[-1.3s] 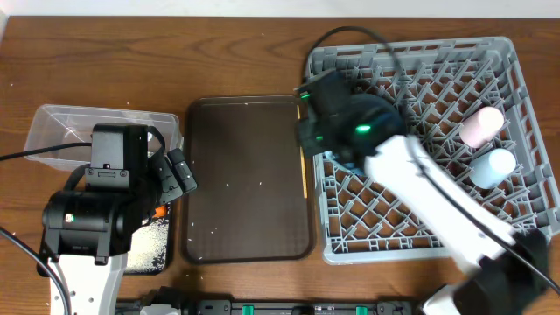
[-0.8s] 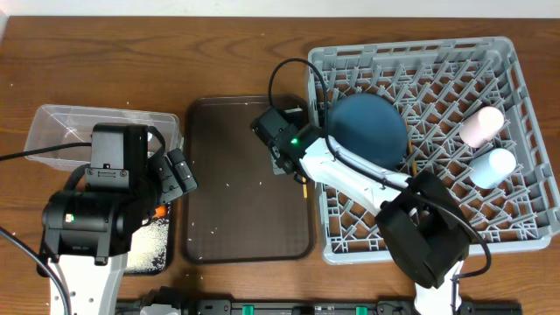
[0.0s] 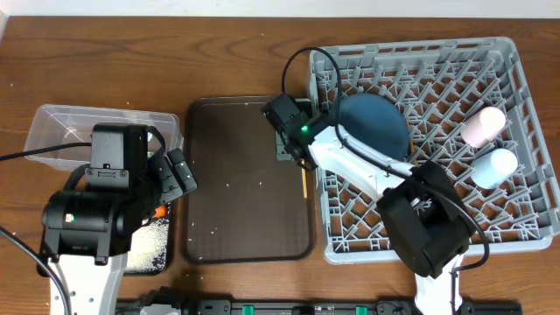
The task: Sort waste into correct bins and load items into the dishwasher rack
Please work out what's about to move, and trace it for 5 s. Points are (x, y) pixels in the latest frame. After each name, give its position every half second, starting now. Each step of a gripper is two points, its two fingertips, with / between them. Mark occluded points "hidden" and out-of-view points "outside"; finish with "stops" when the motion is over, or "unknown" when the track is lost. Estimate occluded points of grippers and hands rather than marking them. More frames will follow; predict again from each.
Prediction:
wooden chopstick: (302, 151) (302, 151) (302, 151) (292, 153) (297, 124) (351, 133) (405, 142) (428, 146) stops
robot's right gripper: (289, 145)/(303, 144) (266, 166)/(282, 159) (286, 152)/(303, 149) (294, 151)/(294, 151) (302, 122)/(302, 122) (437, 111)/(437, 111) (436, 133)/(440, 133) (394, 130)/(416, 128) (374, 168)/(426, 152) (433, 169)/(496, 165) (429, 168)/(483, 172)

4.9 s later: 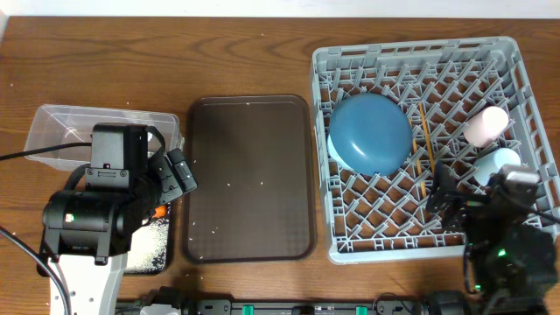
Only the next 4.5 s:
robot's left gripper: (138, 186)/(186, 165) (138, 186)/(186, 165) (138, 186)/(186, 165) (138, 186)/(186, 165) (123, 179)/(174, 159) (124, 174)/(178, 167) (142, 178)/(191, 176) (152, 182)/(199, 179) stops
robot's right gripper: (439, 164)/(495, 171) (404, 180)/(453, 176) (397, 182)/(444, 176) stops

